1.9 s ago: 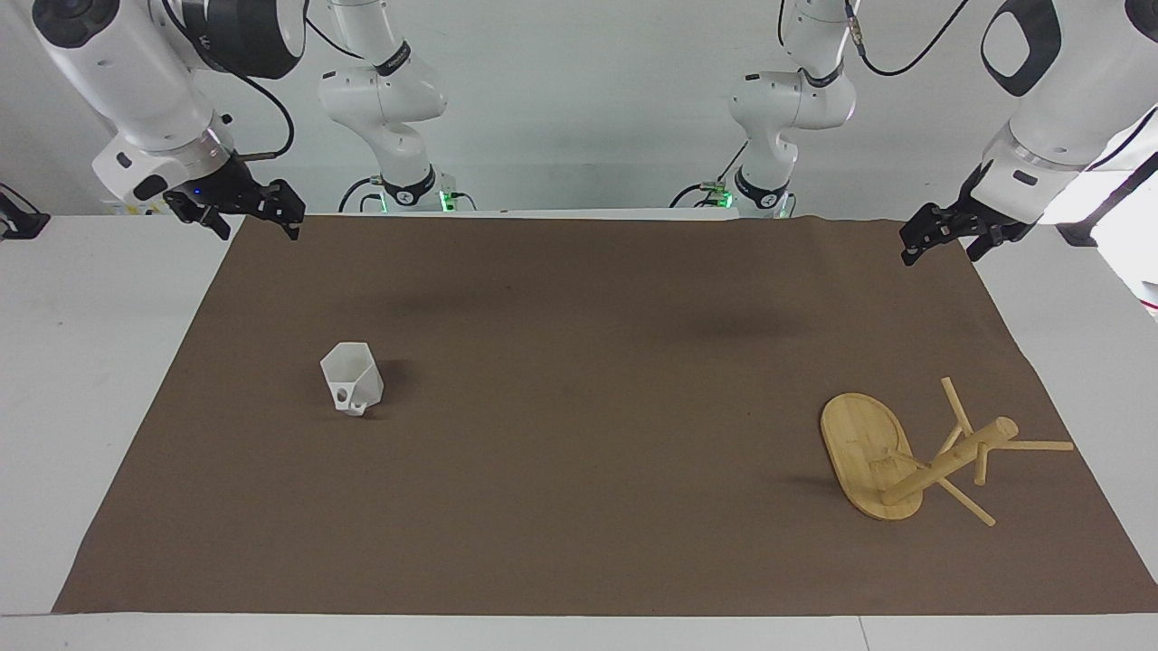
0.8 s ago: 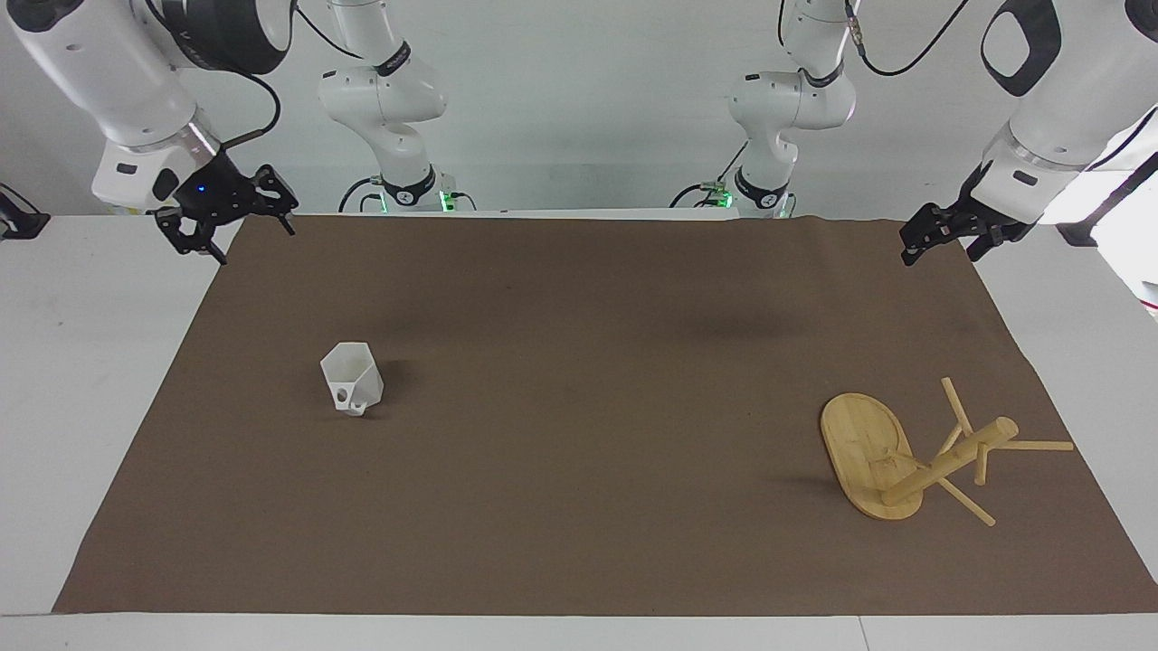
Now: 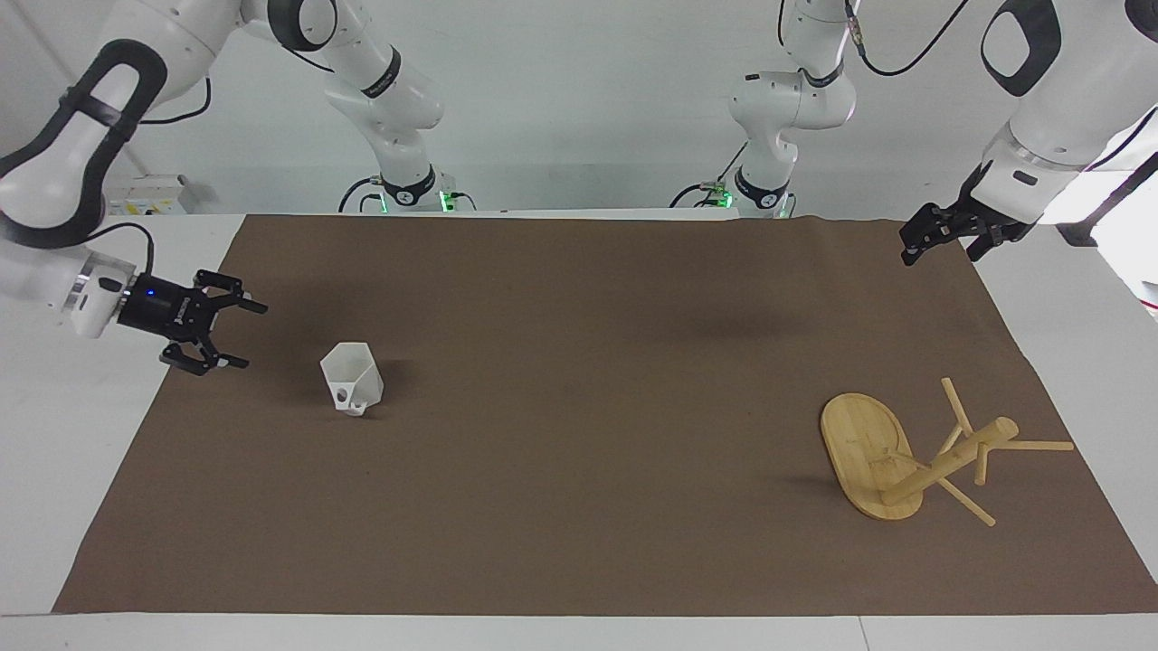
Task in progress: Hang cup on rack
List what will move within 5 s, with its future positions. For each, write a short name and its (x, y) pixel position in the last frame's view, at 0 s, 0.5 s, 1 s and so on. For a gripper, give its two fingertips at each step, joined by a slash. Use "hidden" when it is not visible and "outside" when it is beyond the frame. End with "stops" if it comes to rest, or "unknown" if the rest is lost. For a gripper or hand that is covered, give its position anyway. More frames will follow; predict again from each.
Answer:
white faceted cup: (353, 378) (353, 378) (353, 378) (353, 378) (351, 380) (353, 376) (413, 398) (630, 394) (682, 371) (703, 362) (701, 365)
robot's left gripper: (911, 259)/(972, 254) (911, 259)/(972, 254) (911, 259)/(972, 254) (911, 259)/(972, 254) (911, 259)/(972, 254) (911, 259)/(972, 254) (911, 259)/(972, 254) (911, 259)/(972, 254) (906, 262)/(965, 258) (800, 305)/(854, 296) (722, 348)/(770, 332)
robot's right gripper: (249, 363)/(266, 313) (314, 398)/(319, 353) (331, 403)/(335, 359) (345, 406)/(349, 362) (360, 406)/(362, 363) (367, 402)/(369, 364) (426, 422)/(428, 386) (624, 429)/(627, 387) (699, 393)/(702, 353) stops

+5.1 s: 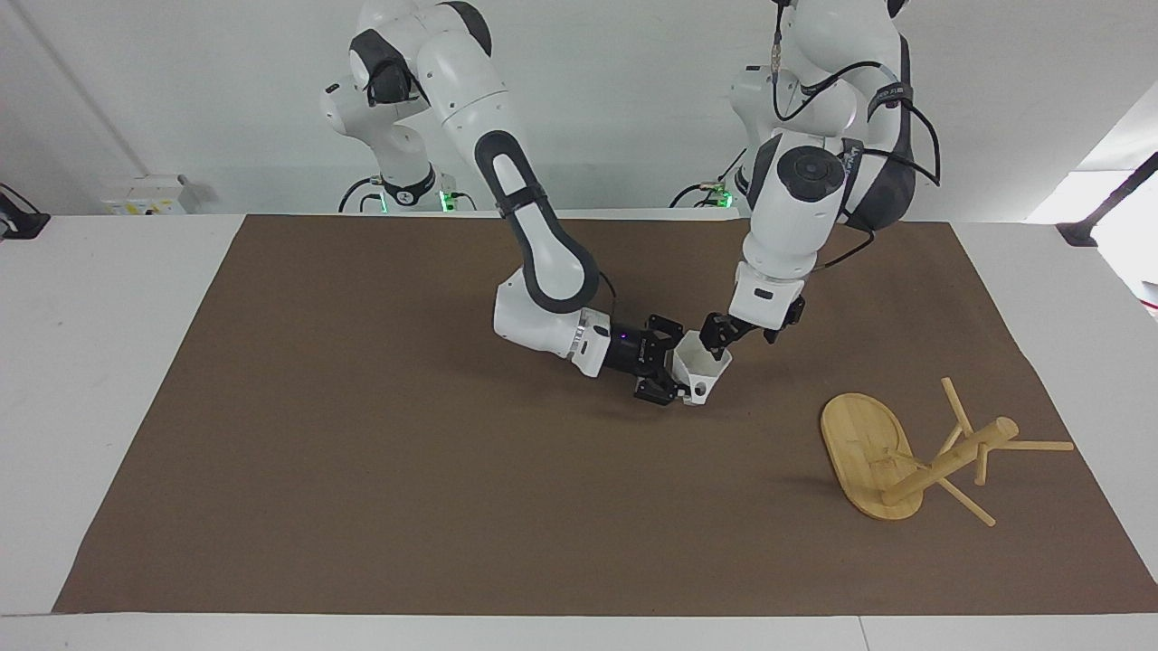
white faceted cup: (700, 365) (700, 367) (700, 367) (701, 370) (704, 376) (776, 380) (789, 380) (829, 396) (840, 421) (863, 441) (872, 448)
robot's left gripper: (720, 355)/(768, 339) (715, 355)/(749, 343) (717, 352)/(722, 350) (717, 352)/(719, 351) (721, 358)/(722, 357) (793, 356)/(795, 355) (801, 357)/(802, 357) (831, 368)/(832, 368) (846, 397)/(846, 397) (864, 412)/(864, 412) (872, 420)/(872, 420)
robot's right gripper: (701, 392)/(705, 354) (700, 393)/(704, 355) (700, 392)/(704, 354) (698, 394)/(703, 353) (678, 410)/(685, 362) (553, 448)/(557, 398) (382, 422)/(388, 368) (269, 367)/(307, 316) (234, 294)/(294, 265) (214, 244)/(276, 232) (211, 233)/(275, 227)

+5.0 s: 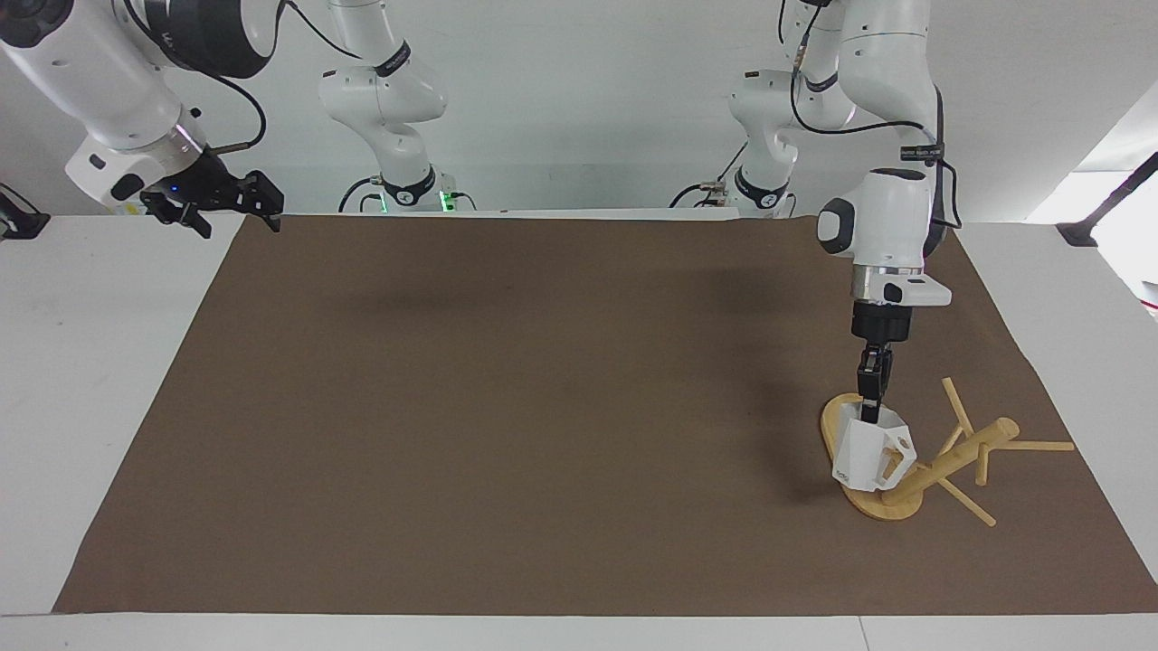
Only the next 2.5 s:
white faceted cup: (872, 448) (881, 450) (887, 461) (890, 475) stops
robot's left gripper: (872, 420)/(872, 420) (881, 421)/(881, 421) (883, 423)/(884, 419) (870, 392)/(880, 367) (911, 307)/(943, 282) (926, 278)/(983, 270)
robot's right gripper: (211, 233)/(275, 227) (218, 232)/(282, 229) (221, 231)/(285, 230) (223, 233)/(285, 239) (236, 236)/(299, 240) (237, 236)/(301, 240)

